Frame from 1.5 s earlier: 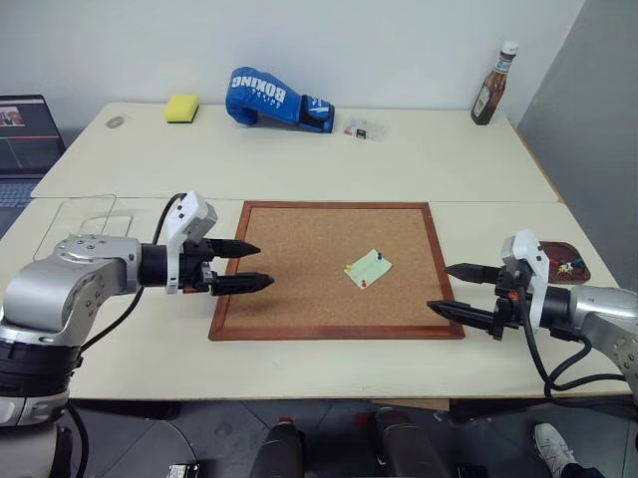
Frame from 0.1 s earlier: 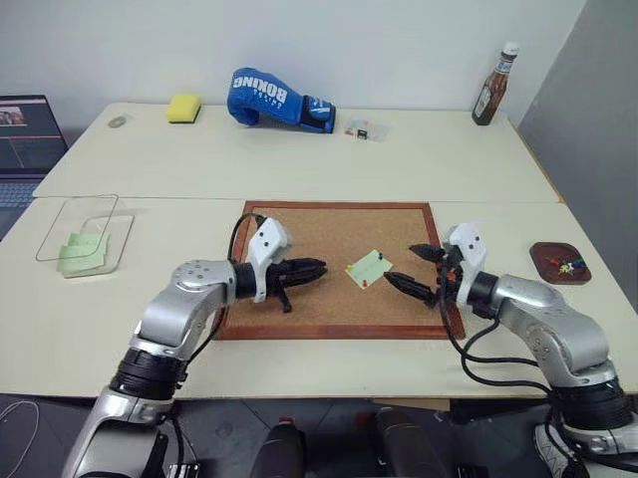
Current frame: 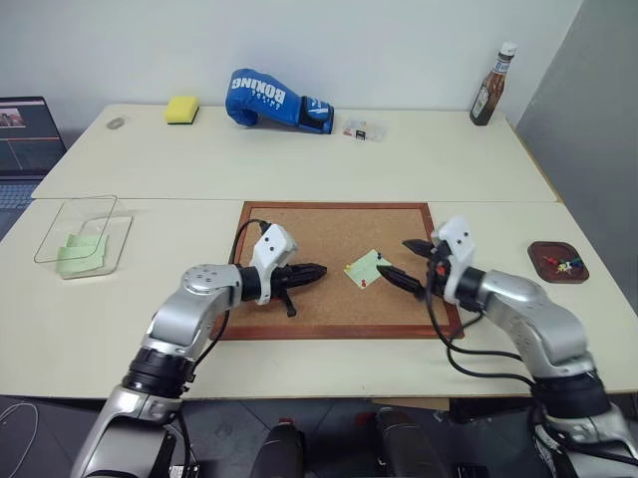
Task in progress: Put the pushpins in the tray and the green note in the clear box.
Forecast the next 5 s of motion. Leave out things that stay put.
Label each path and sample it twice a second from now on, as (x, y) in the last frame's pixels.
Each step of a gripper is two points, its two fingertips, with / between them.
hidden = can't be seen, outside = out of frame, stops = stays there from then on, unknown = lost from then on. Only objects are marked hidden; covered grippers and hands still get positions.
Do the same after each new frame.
blue pushpin: (380, 256) (380, 256) (380, 256) hidden hidden hidden hidden hidden hidden (553, 265) (554, 266)
left gripper: (327, 267)/(327, 271) (330, 271)/(330, 275) (333, 275)/(333, 278) (335, 277)/(335, 280) (334, 279)/(334, 282) (335, 282)/(335, 285) stops
right gripper: (402, 242)/(376, 267) (391, 246)/(375, 262) (381, 249)/(373, 257) (379, 250)/(377, 253) (434, 225)/(432, 228) (542, 232)/(539, 234) (578, 246)/(569, 247) (574, 240)/(547, 237) (501, 223)/(463, 232) (379, 263)/(362, 288) (367, 275)/(358, 288)

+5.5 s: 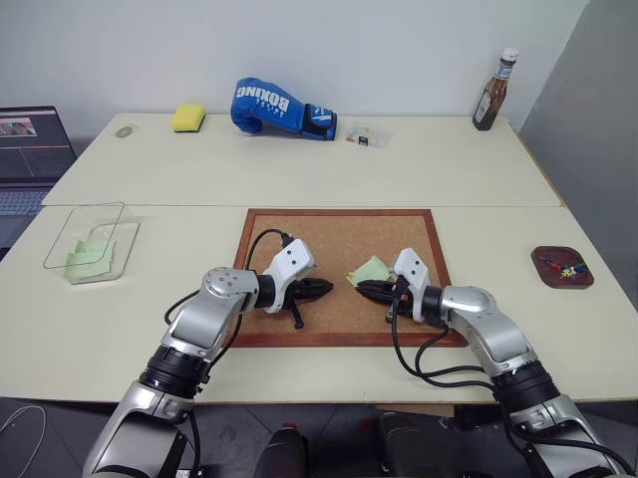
green note: (370, 276) (370, 276) (372, 279) (370, 279) (370, 279) (370, 279) (369, 279) (370, 278) (370, 278) (371, 274) (380, 255)
right gripper: (358, 284)/(355, 289) (354, 259)/(352, 263) (544, 196)/(540, 198) (569, 250)/(565, 252) (578, 249)/(562, 252) (575, 241)/(544, 240) (500, 223)/(462, 237) (366, 257)/(348, 288) (348, 265)/(337, 285) (345, 266)/(343, 271) (354, 239)/(351, 243)

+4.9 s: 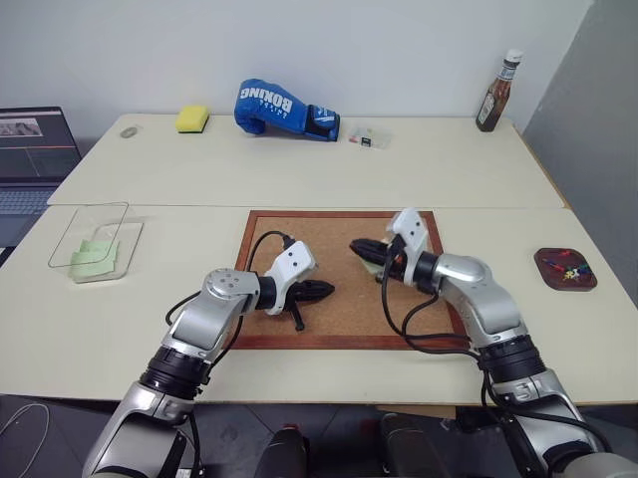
yellow pushpin: hidden hidden hidden hidden hidden hidden hidden (390, 241) (381, 245) (366, 247) (361, 245)
green note: (378, 258) (388, 244) (392, 238) hidden hidden (351, 211) (358, 219) (389, 223) (384, 225) (367, 223) (364, 220)
left gripper: (335, 287)/(335, 290) (336, 265)/(342, 269) (344, 252)/(355, 257) (361, 250)/(371, 253) (373, 250)/(379, 252) (370, 254)/(376, 257) (361, 243)/(363, 249) (347, 224)/(344, 233) (352, 214)/(347, 225) (369, 214)/(363, 225) (370, 218)/(366, 225)
right gripper: (352, 242)/(349, 246) (365, 226)/(362, 230) (365, 219)/(361, 224) (356, 220)/(353, 225) (350, 222)/(347, 227) (334, 221)/(331, 226) (350, 226)/(347, 231) (377, 234)/(374, 240) (373, 240)/(370, 246) (357, 241)/(354, 248) (353, 239)/(350, 247)

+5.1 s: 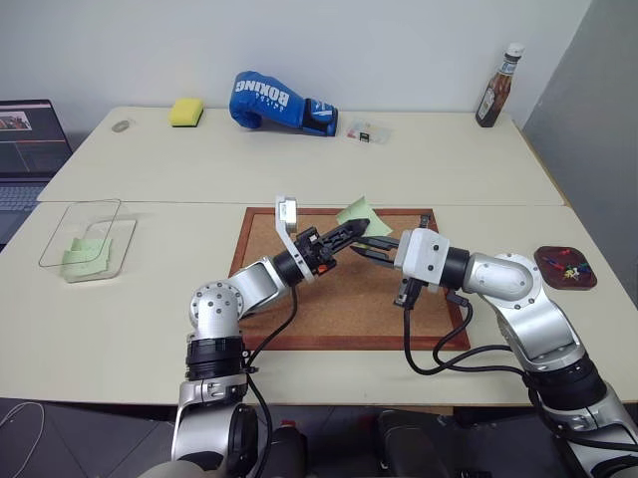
yellow pushpin: (361, 245) (365, 230) hidden hidden hidden hidden hidden hidden hidden hidden hidden
green note: (364, 220) (348, 236) (404, 255) (427, 264) stops
left gripper: (370, 219)/(366, 225) (354, 231)/(353, 234) (408, 249)/(408, 253) (432, 258)/(432, 263) stops
right gripper: (353, 239)/(350, 247) (357, 224)/(355, 232) (504, 235)/(501, 240) (570, 238)/(565, 241) (571, 240)/(565, 243) (567, 243)/(560, 246) (563, 247)/(550, 250) (564, 249)/(550, 252) (569, 251)/(556, 254) (572, 250)/(558, 253) (588, 238)/(566, 239)

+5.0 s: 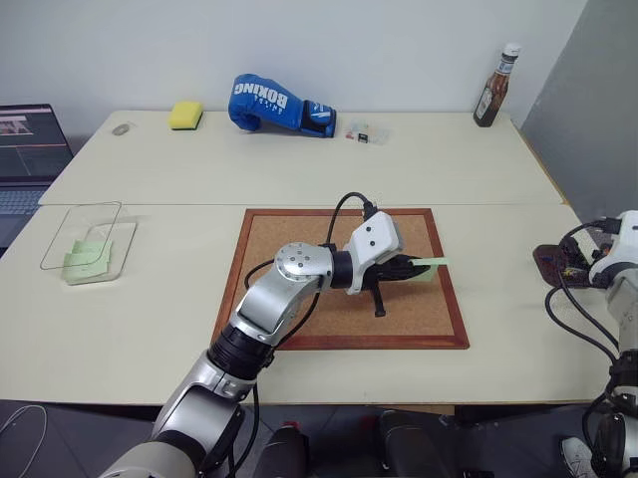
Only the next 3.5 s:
green note: (425, 268) (426, 268) (424, 268) (420, 261) (381, 240) (266, 241) (152, 242) (108, 244)
left gripper: (430, 262)/(430, 267) (431, 262)/(431, 267) (430, 262)/(430, 267) (425, 256)/(425, 261) (381, 234)/(384, 237) (242, 229)/(258, 221) (103, 223)/(133, 205) (25, 213)/(79, 192)
right gripper: (588, 238)/(566, 239) (601, 238)/(566, 253) (599, 219)/(556, 250) (585, 196)/(551, 236) (547, 193)/(505, 229) (454, 186)/(420, 226) (362, 179)/(335, 222) (325, 176)/(302, 220)

